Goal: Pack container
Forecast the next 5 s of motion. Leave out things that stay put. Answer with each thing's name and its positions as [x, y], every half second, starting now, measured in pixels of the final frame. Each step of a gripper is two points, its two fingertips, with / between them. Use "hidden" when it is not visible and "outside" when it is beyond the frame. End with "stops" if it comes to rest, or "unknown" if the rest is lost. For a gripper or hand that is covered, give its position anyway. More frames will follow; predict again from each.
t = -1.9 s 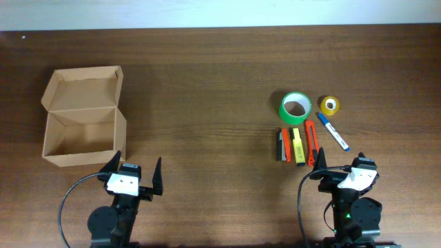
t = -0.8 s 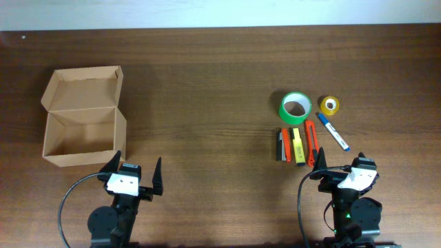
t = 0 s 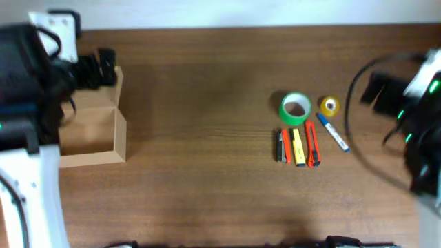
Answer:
open cardboard box: [84, 116] [84, 116] [84, 116] [84, 120] [70, 90] [167, 74] [191, 80] [193, 89] stops
robot's left gripper: [64, 52]/[111, 53] [78, 76]/[116, 78] [103, 130]/[135, 125] [119, 135]/[120, 135] [112, 94]/[112, 94] [211, 61]/[211, 61] [227, 80]/[227, 80] [228, 87]/[229, 87] [220, 82]/[237, 78] [104, 30]/[141, 23] outside/[34, 129]
robot's right gripper: [375, 73]/[422, 85] [370, 67]/[411, 79] [377, 83]/[411, 97] [381, 83]/[414, 99] [380, 82]/[413, 99] [375, 85]/[407, 102] [352, 81]/[385, 94] [353, 81]/[386, 94] [354, 79]/[387, 92] [379, 93]/[415, 108] [392, 74]/[433, 89]

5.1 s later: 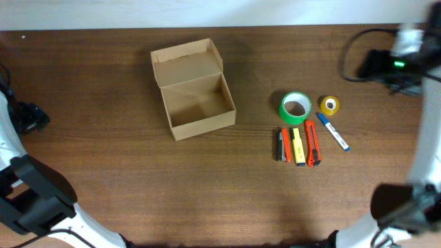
open cardboard box: [194, 90] [194, 90] [194, 90] [194, 90] [194, 90] [194, 90] [194, 90] [194, 91] [193, 97] [193, 101] [193, 101]
green tape roll: [295, 108] [295, 109] [296, 111] [302, 58] [228, 72] [203, 98] [196, 103] [205, 106] [215, 108] stops
yellow highlighter: [298, 147] [298, 147] [298, 147] [300, 154] [300, 156] hidden hidden [300, 156] [300, 156] hidden [300, 156]
robot's right gripper: [354, 74]/[384, 82] [305, 90]/[328, 89] [301, 114]/[315, 113] [313, 70]/[313, 70] [237, 59]/[237, 58] [216, 97]/[216, 97] [205, 92]/[206, 92] [217, 97]/[218, 97] [223, 105]/[230, 100] [220, 96]/[229, 89] [343, 76]/[368, 72]

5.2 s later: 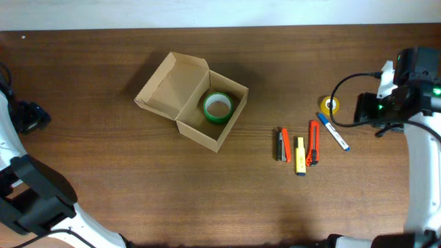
small yellow tape roll: [329, 105] [329, 105] [329, 105] [329, 105] [339, 106] [307, 3] [239, 69] [214, 103] [216, 109] stops
robot's right gripper: [354, 114]/[379, 119] [334, 94]/[358, 100] [330, 99]/[352, 104] [333, 105]/[355, 111] [344, 107]/[345, 107] [306, 0]/[307, 0] [217, 93]/[217, 93] [219, 97]/[219, 97] [217, 106]/[224, 101] [249, 65]/[251, 64] [329, 124]/[345, 124]

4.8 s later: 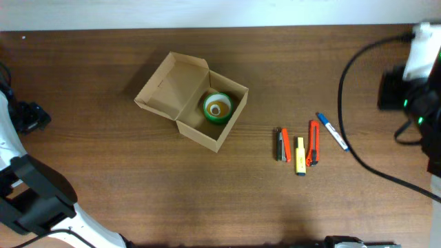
red and black stapler: [283, 145] [283, 145] [283, 145] [283, 145] [283, 145] [281, 131] [273, 109] [240, 57] [197, 114] [209, 120] [207, 126]
robot's right gripper: [390, 71]/[394, 71] [291, 140]/[306, 140] [273, 146]/[289, 143] [277, 146]/[294, 143] [272, 150]/[289, 145] [279, 150]/[284, 148] [274, 93]/[277, 92] [232, 65]/[234, 63] [194, 117]/[196, 115] [209, 120]/[211, 118] [206, 125]/[207, 123]

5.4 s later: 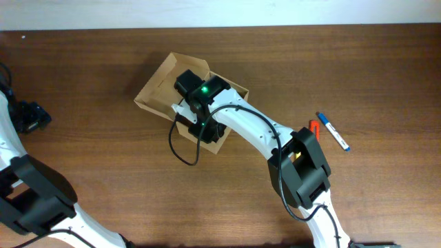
yellow highlighter: [300, 156] [300, 156] [300, 156] [300, 156] [300, 156] [300, 156] [300, 156] [300, 156] [300, 156] [299, 156] [299, 126]
robot's right gripper: [206, 135]/[207, 133] [204, 138]/[210, 130] [204, 138]/[211, 128] [205, 113]/[209, 109] [324, 48]/[324, 48] [337, 127]/[338, 127] [302, 146]/[316, 145] [298, 151]/[312, 150] [293, 155]/[307, 154] [294, 156]/[302, 155] [296, 129]/[298, 128]

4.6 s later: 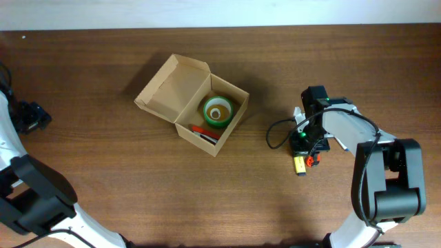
yellow highlighter: [298, 156] [301, 107] [276, 64] [199, 101] [201, 124] [203, 132] [201, 136] stops
robot's right gripper: [297, 155]/[298, 155] [297, 109]/[299, 109] [270, 39]/[271, 39] [197, 102]/[198, 100] [200, 121]/[201, 120] [201, 130]/[202, 129] [198, 138]/[204, 131] [199, 130]/[205, 123] [291, 47]/[298, 44] [320, 126]/[342, 126] [304, 138]/[322, 139]

